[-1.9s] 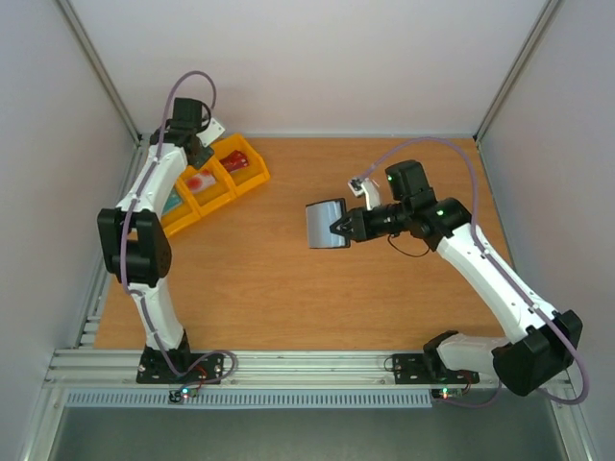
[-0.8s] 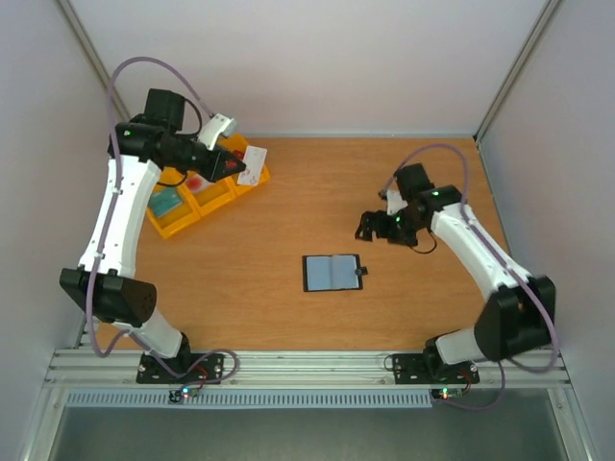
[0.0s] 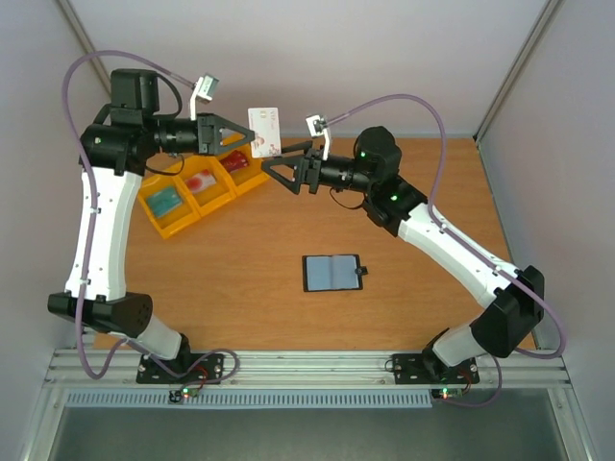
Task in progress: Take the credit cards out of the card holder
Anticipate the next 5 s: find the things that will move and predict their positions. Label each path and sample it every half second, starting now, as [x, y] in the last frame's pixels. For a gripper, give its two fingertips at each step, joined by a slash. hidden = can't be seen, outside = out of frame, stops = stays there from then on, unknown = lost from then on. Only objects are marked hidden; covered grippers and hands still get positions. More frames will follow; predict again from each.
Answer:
white card with pink pattern: [264, 133] [266, 137] [298, 132] [284, 174] [263, 192] [259, 193] [238, 178] hidden hidden hidden hidden
robot's left gripper: [253, 136]/[253, 136] [253, 142]/[253, 142] [233, 162]/[249, 187] [246, 198]/[247, 215] [256, 194]/[256, 194] [258, 197]/[258, 197] [238, 181]/[238, 182] [209, 150]/[210, 151] [201, 163]/[201, 163] [198, 167]/[199, 167] [196, 171]/[197, 171]
robot's right gripper: [262, 173]/[273, 148] [268, 157]/[269, 155] [301, 149]/[301, 149] [293, 189]/[293, 188] [274, 206]/[274, 205] [271, 207]/[271, 207] [294, 198]/[316, 180] [311, 203]/[340, 183] stops

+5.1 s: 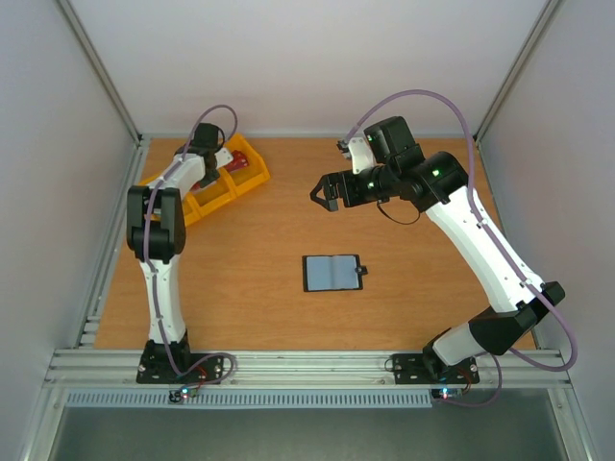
black card holder with blue sleeves: [332, 273] [332, 273] [332, 273] [332, 273] [330, 273] [325, 275] [320, 274] [308, 273] stops
robot's left gripper: [196, 171]/[196, 172] [190, 164]/[201, 179] [196, 159]/[214, 179] [196, 153]/[224, 175] [203, 187]/[230, 202] [204, 191]/[232, 205] [204, 192]/[232, 205] [204, 196]/[232, 209] [197, 200]/[226, 215] [174, 208]/[210, 215] [176, 221]/[212, 224]
robot's right gripper: [314, 204]/[343, 182] [314, 205]/[343, 184] [320, 207]/[350, 185] [357, 262]/[385, 241] [345, 282]/[368, 266] [341, 278]/[350, 269] [341, 275]/[345, 273] [332, 264]/[336, 262] [329, 261]/[358, 246] [389, 204]/[424, 201] [409, 226]/[446, 222]

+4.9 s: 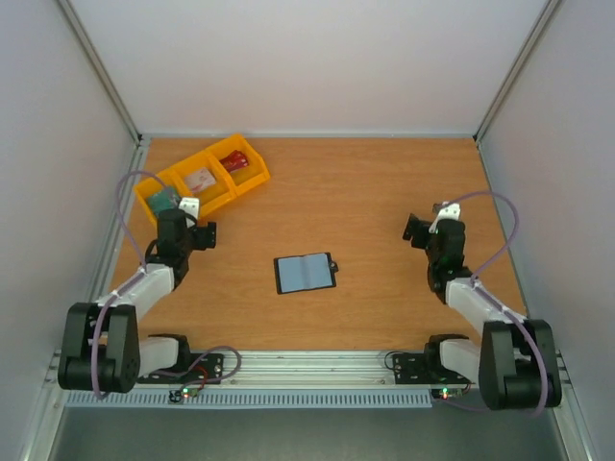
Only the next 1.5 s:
robot's left gripper: [175, 219]/[211, 222] [182, 216]/[217, 220] [192, 201]/[226, 207] [188, 206]/[222, 209]
robot's right gripper: [410, 221]/[447, 217] [404, 229]/[439, 222] [401, 210]/[436, 202] [401, 214]/[435, 206]

